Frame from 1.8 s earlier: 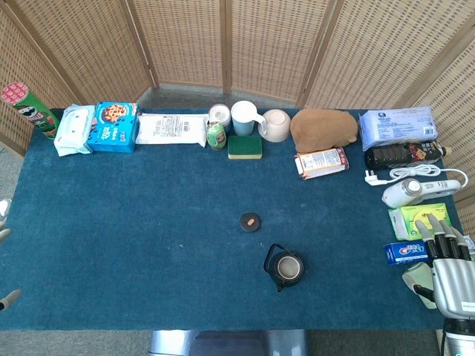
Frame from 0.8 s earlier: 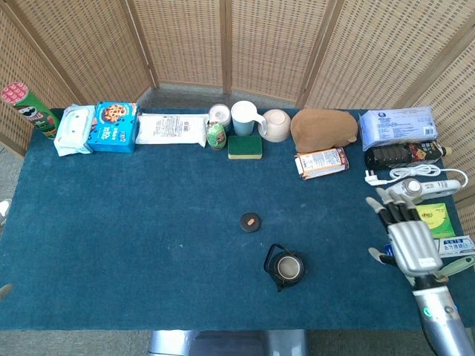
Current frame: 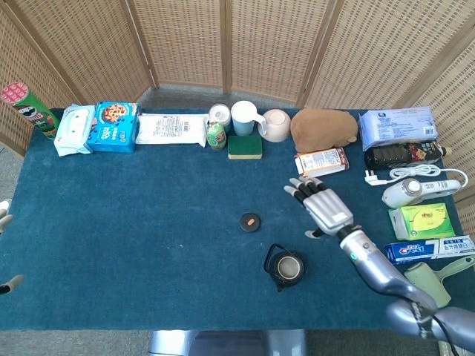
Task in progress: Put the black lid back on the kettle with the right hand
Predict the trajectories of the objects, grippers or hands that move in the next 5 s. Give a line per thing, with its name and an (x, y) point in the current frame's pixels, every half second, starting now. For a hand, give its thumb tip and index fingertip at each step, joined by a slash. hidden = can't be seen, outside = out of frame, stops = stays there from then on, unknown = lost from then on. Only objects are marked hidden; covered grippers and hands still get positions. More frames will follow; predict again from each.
black kettle lid with orange knob: (250, 222) (250, 222) (250, 222) (250, 222) (250, 222) (251, 223) (250, 222) (260, 217) (285, 224) (302, 245) (302, 262)
left robot hand: (22, 277)/(12, 217) (19, 274)/(7, 214) (18, 274)/(4, 213) (16, 274)/(1, 214) (15, 274)/(1, 214) (15, 275)/(1, 214) (16, 276)/(3, 215) (19, 278)/(7, 216) (23, 279)/(13, 217) (26, 279)/(19, 218) (27, 280)/(20, 219)
right robot hand: (306, 233)/(285, 187) (286, 231)/(263, 191) (272, 236)/(250, 203) (266, 236)/(246, 208) (261, 234)/(244, 210) (259, 234)/(244, 213) (257, 231)/(244, 212) (267, 227)/(253, 207) (293, 234)/(278, 212) (310, 256)/(295, 234) (310, 273)/(294, 251)

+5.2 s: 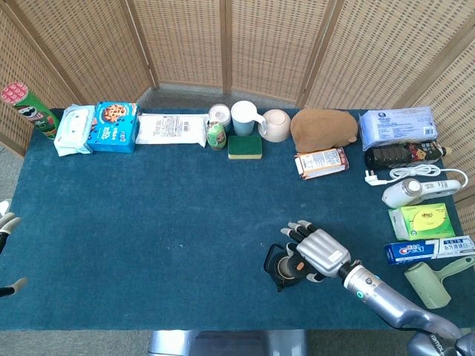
black kettle lid with orange knob: (299, 266) (290, 266) stops
right robot hand: (308, 277)/(291, 254) (299, 275)/(282, 254) (298, 275)/(280, 254) (299, 273)/(279, 249) (295, 266)/(271, 233) (291, 264)/(263, 222) (286, 264)/(260, 222) (281, 263)/(257, 220) (278, 261)/(253, 220) (278, 263)/(252, 219) (275, 260)/(251, 216)

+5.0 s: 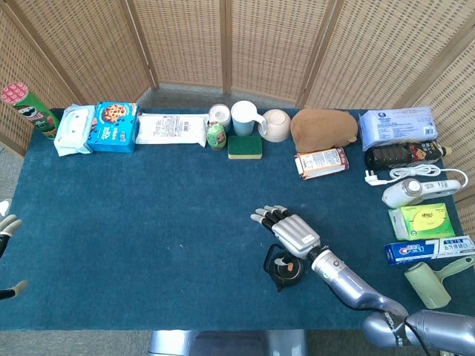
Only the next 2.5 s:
right robot hand: (275, 260)/(251, 216) (276, 260)/(252, 216) (275, 261)/(251, 216) (274, 260)/(249, 215) (301, 247)/(279, 198) (350, 234)/(341, 184)

